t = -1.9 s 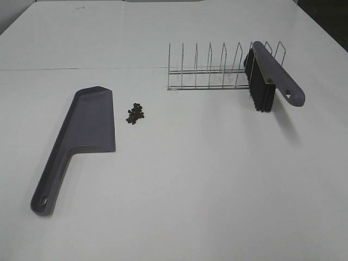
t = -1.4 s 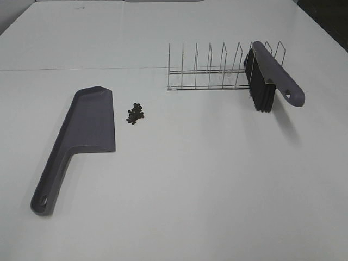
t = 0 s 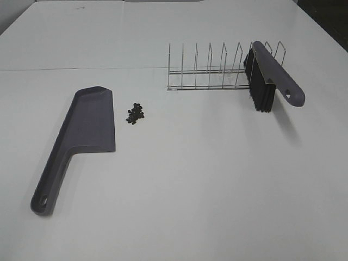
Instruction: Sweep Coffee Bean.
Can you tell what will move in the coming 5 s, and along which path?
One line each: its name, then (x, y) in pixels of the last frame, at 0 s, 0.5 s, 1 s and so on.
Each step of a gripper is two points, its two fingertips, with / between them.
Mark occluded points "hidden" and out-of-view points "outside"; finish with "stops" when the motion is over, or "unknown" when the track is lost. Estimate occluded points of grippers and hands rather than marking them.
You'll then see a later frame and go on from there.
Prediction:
left gripper: outside outside outside outside outside outside outside outside outside (1, 134)/(43, 132) (16, 162)/(63, 160)

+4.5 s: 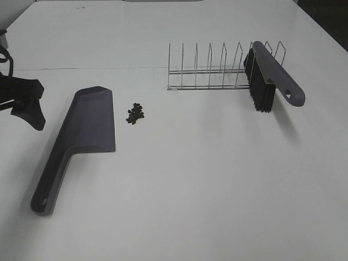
grey dustpan: (79, 139) (79, 139) (79, 139) (81, 140) (79, 133) (71, 111) (71, 112) (72, 117) (73, 118) stops
left gripper: (0, 132)/(41, 130) (15, 161)/(62, 159) (36, 177)/(79, 179) (46, 178)/(65, 180) (43, 171)/(63, 173) (32, 147)/(54, 149) stops

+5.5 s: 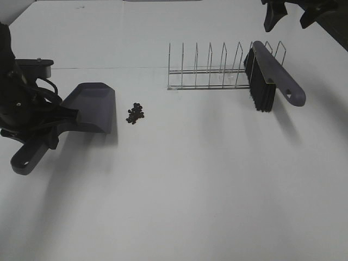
grey dustpan: (71, 121) (71, 122) (70, 123) (70, 123) (70, 123) (72, 128) (76, 136) (80, 145) (83, 147) (86, 146) (86, 146)
grey hand brush with black bristles: (270, 78) (270, 78) (270, 78) (274, 78) (279, 61) (274, 55) (263, 61) (251, 66) (225, 98) (204, 124) (164, 141)
left gripper: (30, 147)/(53, 149) (30, 148)/(53, 150) (29, 149)/(52, 151) (29, 150)/(52, 151) (29, 150)/(52, 151) (32, 157)/(54, 159) (36, 169)/(58, 171) (41, 181)/(62, 184) (44, 186)/(65, 189) (47, 185)/(68, 187) (48, 184)/(69, 187)
right gripper: (267, 32)/(303, 28) (262, 46)/(293, 43) (256, 61)/(283, 59) (260, 70)/(278, 66) (266, 53)/(282, 47) (259, 48)/(275, 41) (244, 54)/(261, 46) (229, 61)/(246, 51) (205, 93)/(221, 84) (182, 113)/(197, 106) (137, 127)/(153, 120)

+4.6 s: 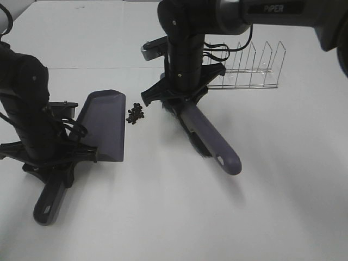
grey hand brush with black bristles: (201, 127) (155, 144) (164, 113) (176, 78) (186, 77) (193, 106) (165, 135) (135, 121) (148, 80) (197, 73) (256, 80)
dark coffee beans: (135, 114) hidden hidden (107, 127) (107, 127) (107, 127) (107, 127) (93, 132) (89, 134) stops
right gripper: (177, 115)/(192, 108) (127, 131)/(144, 124) (136, 98)/(153, 91) (150, 63)/(167, 55) (162, 64)/(179, 56) (172, 97)/(189, 89) (142, 123)/(159, 116) (114, 111)/(132, 103) (122, 64)/(141, 56) (172, 57)/(192, 48) (235, 66)/(255, 57)

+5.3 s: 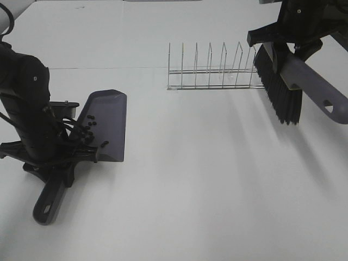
grey dustpan: (87, 146) (87, 146) (87, 146) (87, 146) (87, 146) (87, 146) (87, 146) (87, 146) (87, 146) (89, 143) (101, 139)
grey hand brush with black bristles: (296, 85) (297, 98) (289, 97) (281, 90) (279, 85) (284, 86) (289, 88) (279, 85) (277, 81) stops
dark coffee beans: (89, 134) (89, 134) (89, 134) (89, 134) (89, 134) (89, 134) (89, 134) (89, 134) (89, 134) (91, 132) (103, 128)
left gripper: (48, 184)/(69, 187) (48, 184)/(69, 187) (48, 184)/(69, 187) (48, 184)/(69, 187) (48, 184)/(69, 187) (48, 184)/(69, 187) (48, 184)/(69, 187) (48, 184)/(69, 187) (48, 184)/(69, 187) (50, 181)/(71, 184) (63, 178)/(83, 180)
right gripper: (277, 73)/(297, 64) (278, 89)/(297, 79) (271, 87)/(290, 80) (265, 77)/(284, 72) (265, 71)/(283, 66) (270, 73)/(288, 67) (275, 74)/(294, 69) (266, 72)/(284, 67) (264, 70)/(282, 65) (260, 56)/(289, 54) (258, 50)/(293, 51)

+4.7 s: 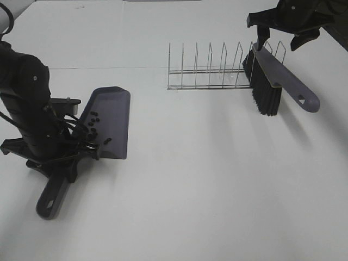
grey dustpan: (90, 142) (106, 137) (110, 139) (110, 142) stops
dark coffee beans: (92, 131) (108, 126) (111, 129) (111, 133) stops
left gripper: (51, 179)/(72, 182) (68, 177)/(89, 179) (65, 158)/(93, 161) (57, 135)/(94, 138) (8, 91)/(15, 93) outside outside outside outside outside outside
right gripper: (259, 50)/(293, 51) (258, 50)/(293, 52) (263, 40)/(299, 42) (269, 28)/(308, 30) (287, 52)/(330, 53) (324, 121)/(345, 122) outside outside outside outside outside

